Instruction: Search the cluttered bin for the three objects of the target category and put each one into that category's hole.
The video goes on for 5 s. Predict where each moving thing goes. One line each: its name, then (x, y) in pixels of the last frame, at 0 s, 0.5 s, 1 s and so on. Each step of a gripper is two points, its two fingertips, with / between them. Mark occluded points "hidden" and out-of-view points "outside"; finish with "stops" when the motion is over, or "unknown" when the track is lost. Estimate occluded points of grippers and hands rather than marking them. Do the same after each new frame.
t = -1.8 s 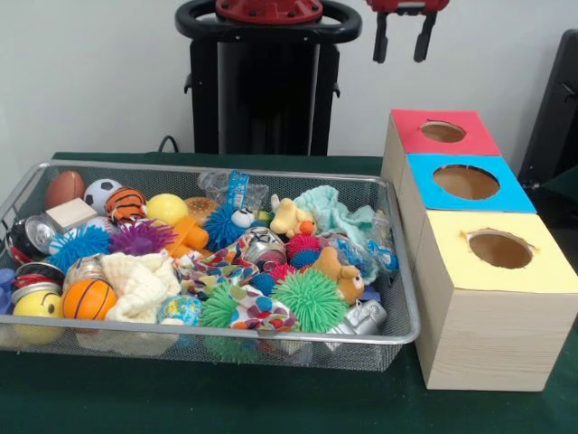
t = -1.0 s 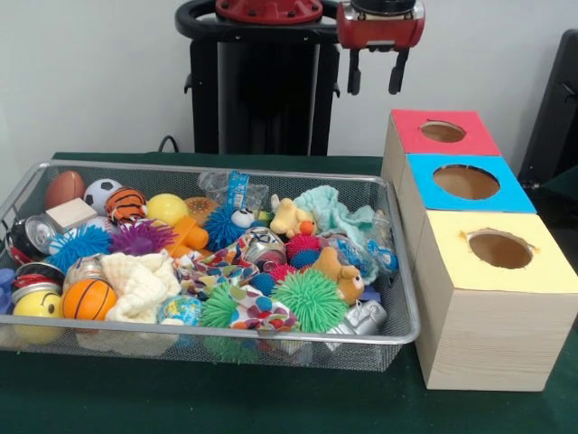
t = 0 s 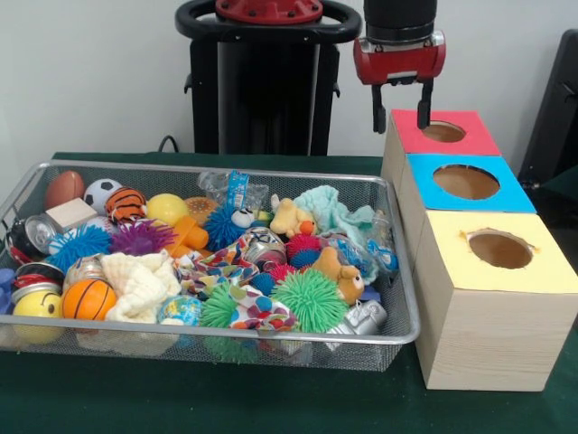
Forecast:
gripper: (415, 129)/(384, 133) (422, 121)/(392, 125) (371, 105)/(341, 107) (344, 107)/(316, 110) (342, 115)/(315, 119) (322, 114)/(296, 119) (298, 113)/(271, 116) (283, 106)/(257, 109) (263, 117)/(236, 120) (251, 122)/(225, 126) (242, 109)/(217, 113)

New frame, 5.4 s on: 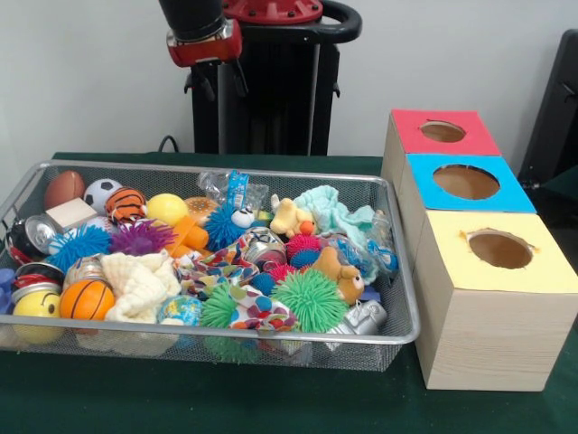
gripper: (234, 96)/(210, 100) (218, 96)/(194, 99) (198, 105)/(175, 108) (172, 138)/(147, 140) (165, 155)/(139, 157) (172, 164)/(145, 166) (173, 165)/(146, 166) (184, 157)/(155, 158) (197, 134)/(164, 133) (210, 147)/(178, 148) (205, 176)/(176, 177)

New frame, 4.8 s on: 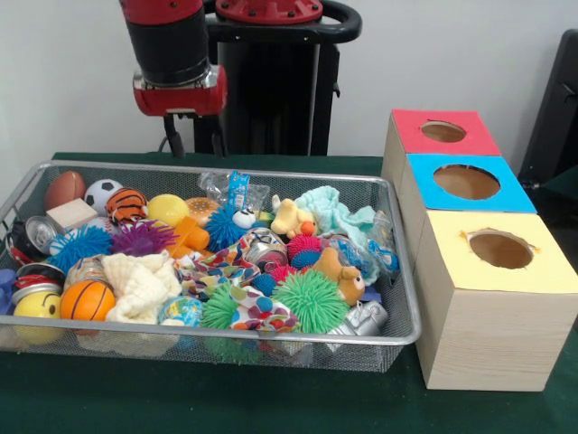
gripper: (212, 159)/(181, 160) (194, 177)/(166, 179) (161, 180)/(136, 181) (169, 184)/(142, 185) (221, 202)/(192, 204) (209, 202)/(180, 204) (187, 197)/(159, 198) (187, 194)/(159, 195) (191, 187)/(162, 188) (195, 188)/(166, 189) (204, 196)/(176, 198)

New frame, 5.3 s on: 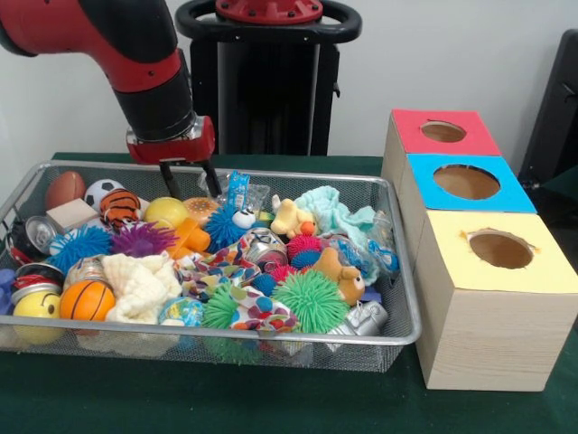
gripper: (208, 198)/(179, 201) (195, 197)/(166, 199) (158, 202)/(125, 203) (145, 210)/(107, 209) (161, 212)/(123, 210) (154, 227)/(115, 226) (117, 225)/(82, 222) (89, 179)/(59, 173) (119, 141)/(90, 134) (131, 129)/(102, 122) (128, 115)/(100, 109)

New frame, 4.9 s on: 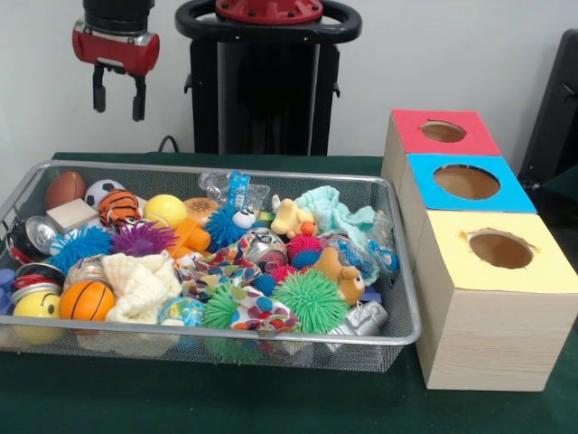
gripper: (129, 120)/(100, 113) (122, 115)/(93, 109) (120, 131)/(90, 124) (116, 163)/(85, 157) (127, 199)/(94, 193) (111, 220)/(77, 213) (87, 228)/(53, 220) (78, 223)/(43, 214) (76, 218)/(40, 207) (81, 204)/(46, 194) (86, 212)/(52, 204)

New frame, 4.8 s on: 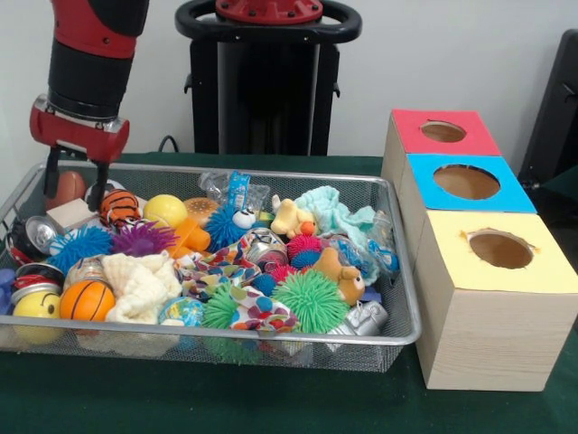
purple spiky ball: (143, 242) (143, 242) (143, 242) (141, 243) (139, 245) (139, 245) (138, 242) (137, 240) (136, 235) (131, 229) (135, 226)
tiger-striped ball: (119, 208) (119, 208) (119, 208) (119, 209) (124, 208) (126, 207) (126, 204) (128, 199) (127, 195) stops
gripper: (83, 209)/(50, 200) (111, 220)/(78, 212) (168, 228)/(134, 222) (152, 238)/(119, 232) (137, 258)/(106, 252) (146, 257)/(115, 250) (145, 251)/(115, 244) (145, 242)/(115, 236) (135, 227)/(105, 221) (112, 221)/(112, 221) (117, 219)/(117, 219)

